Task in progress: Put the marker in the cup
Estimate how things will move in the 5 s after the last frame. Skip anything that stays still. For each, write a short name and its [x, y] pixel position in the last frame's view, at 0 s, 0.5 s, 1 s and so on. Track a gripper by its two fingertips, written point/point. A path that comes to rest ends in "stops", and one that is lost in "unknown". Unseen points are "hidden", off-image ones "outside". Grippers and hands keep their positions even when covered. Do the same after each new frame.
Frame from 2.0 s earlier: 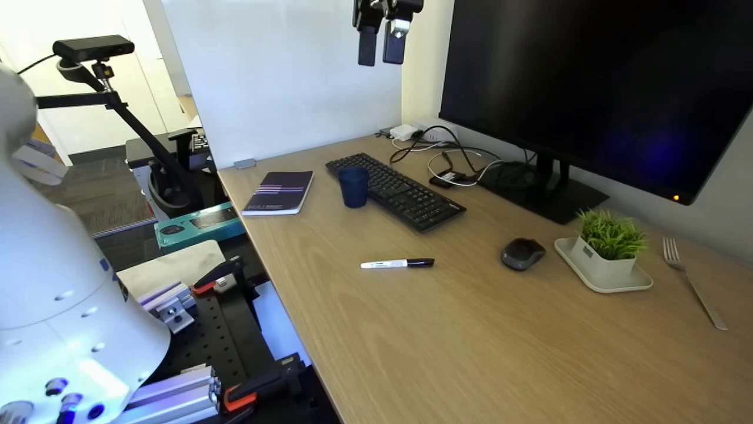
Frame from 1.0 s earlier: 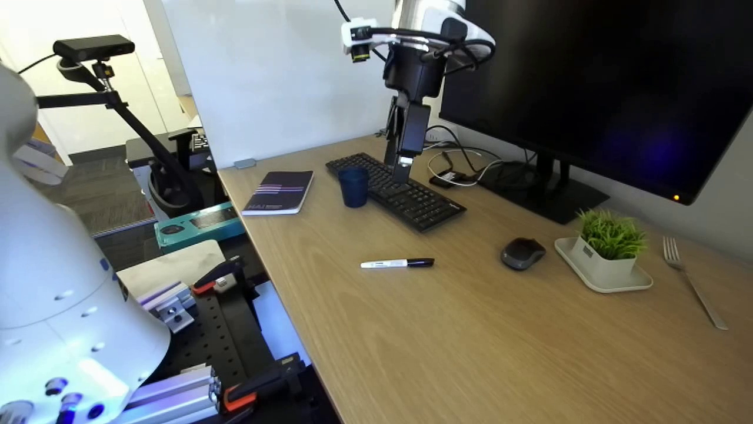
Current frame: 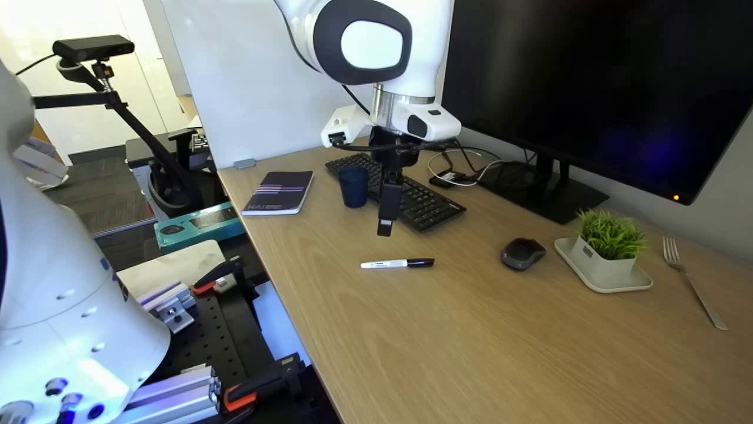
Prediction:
white marker with black cap: [398, 263] [398, 263] [398, 263] [398, 263] [398, 263] [398, 263] [403, 255] [416, 206] [408, 124] [385, 76] [376, 66]
gripper: [386, 234]/[385, 209] [388, 247]/[387, 220] [392, 270]/[392, 241] [392, 277]/[392, 247] [391, 279]/[391, 250] [392, 273]/[392, 258] [394, 265]/[394, 261] [418, 218]/[417, 215] [401, 119]/[400, 118] [378, 73]/[377, 73] [372, 72]/[372, 72]

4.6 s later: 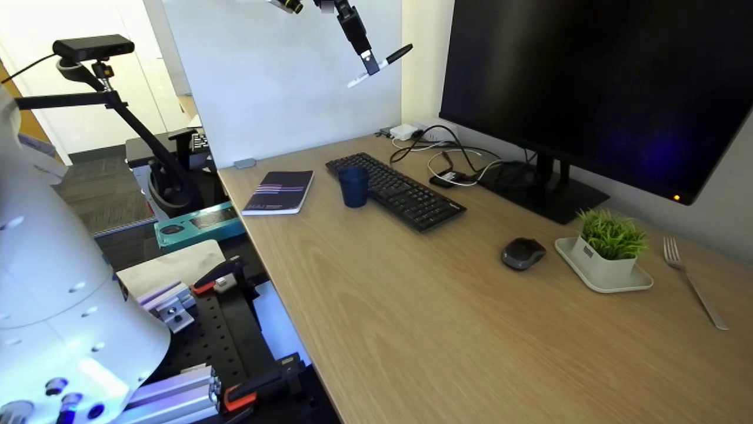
white marker with black cap: [380, 66] [375, 66] [373, 74] [362, 95] [350, 116] [346, 124] [346, 124] [356, 126] [371, 130] [387, 135] [386, 126]
gripper: [375, 72]/[375, 72] [371, 73]/[371, 73] [368, 82]/[369, 82] [355, 106]/[356, 106] [339, 131]/[340, 131] [345, 131]/[346, 132] [341, 131]/[342, 131] [351, 137]/[352, 137] [379, 152]/[379, 152] [388, 146]/[388, 145] [388, 134]/[388, 134]

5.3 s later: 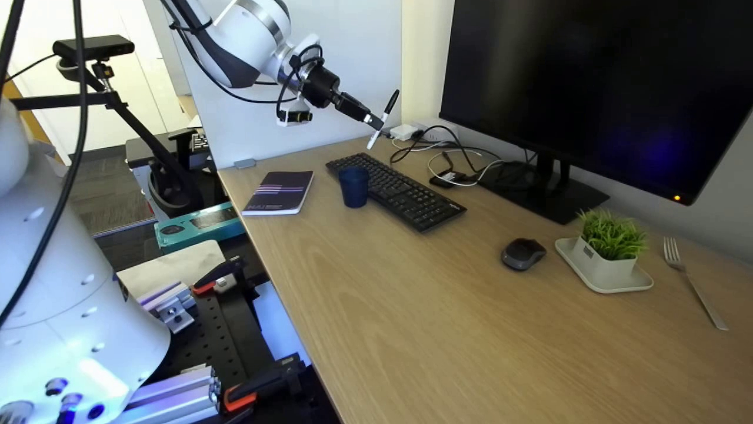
white marker with black cap: [384, 119] [361, 122] [359, 130] [362, 140] [372, 146] [373, 151] [366, 152] [357, 156] [352, 161] [349, 169] [346, 179]
gripper: [380, 127]/[381, 127] [355, 127]/[356, 127] [351, 140]/[352, 139] [355, 150]/[356, 150] [369, 153]/[369, 152] [370, 158]/[370, 157] [365, 158]/[366, 157] [352, 163]/[353, 163] [348, 169]/[348, 169] [345, 172]/[348, 170] [343, 160]/[350, 155]

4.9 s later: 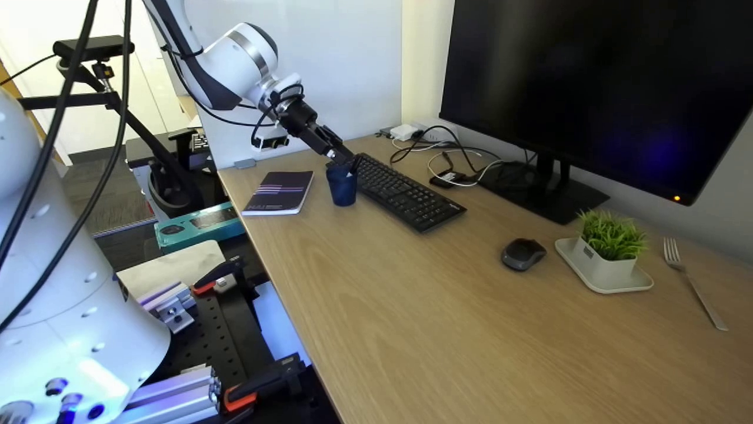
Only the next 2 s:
gripper: [344, 163]/[349, 159] [353, 135]/[358, 132] [386, 106]/[388, 102] [387, 100]/[387, 93] [382, 104]/[368, 86]

